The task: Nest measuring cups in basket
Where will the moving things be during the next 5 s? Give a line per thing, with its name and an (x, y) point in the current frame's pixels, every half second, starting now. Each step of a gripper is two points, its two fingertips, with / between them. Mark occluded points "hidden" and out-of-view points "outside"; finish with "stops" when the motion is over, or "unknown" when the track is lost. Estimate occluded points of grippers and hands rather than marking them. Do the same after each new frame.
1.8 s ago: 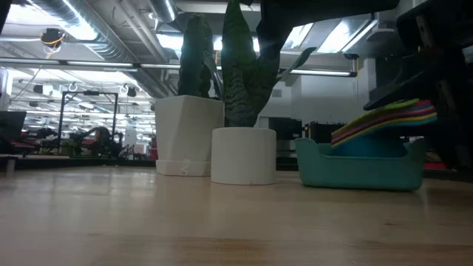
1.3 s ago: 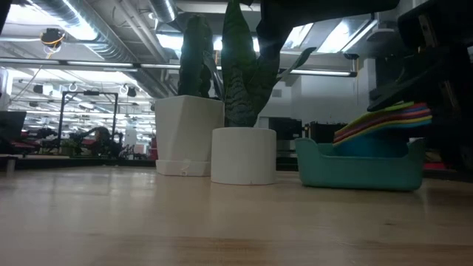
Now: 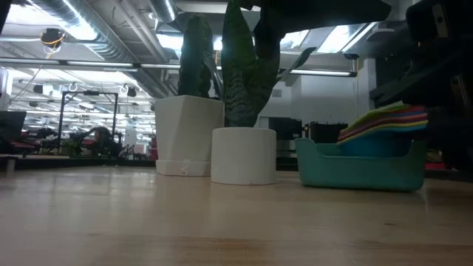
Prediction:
stack of colorful measuring cups: (382, 133) (395, 132) (408, 132) (410, 137) (404, 140) (397, 143) stops
teal plastic basket: (361, 166) (369, 167) (377, 167) stops
robot's left gripper: (394, 9)/outside (394, 9)/outside (393, 11)/outside (393, 10)/outside (393, 10)/outside (393, 10)/outside (393, 10)/outside outside outside (129, 11)/(126, 6) (121, 34)/(119, 30)
robot's right gripper: (384, 107)/(394, 140) (396, 107)/(409, 150) (468, 87)/outside outside outside outside outside outside outside outside/(354, 3) outside/(362, 20)

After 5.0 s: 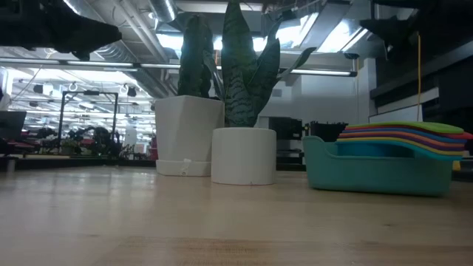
robot's left gripper: (121, 34)/(119, 30) (129, 48)/(128, 45) (129, 50)/(128, 47) (129, 50)/(128, 47) (130, 51)/(129, 48) (130, 53)/(129, 50) (130, 53)/(129, 50) (128, 68)/(126, 65) (124, 66)/(119, 62) stops
robot's right gripper: outside/(362, 20) (351, 15)/(342, 32) (369, 30)/(360, 45) (376, 55)/(366, 68) (375, 66)/(365, 76) stops

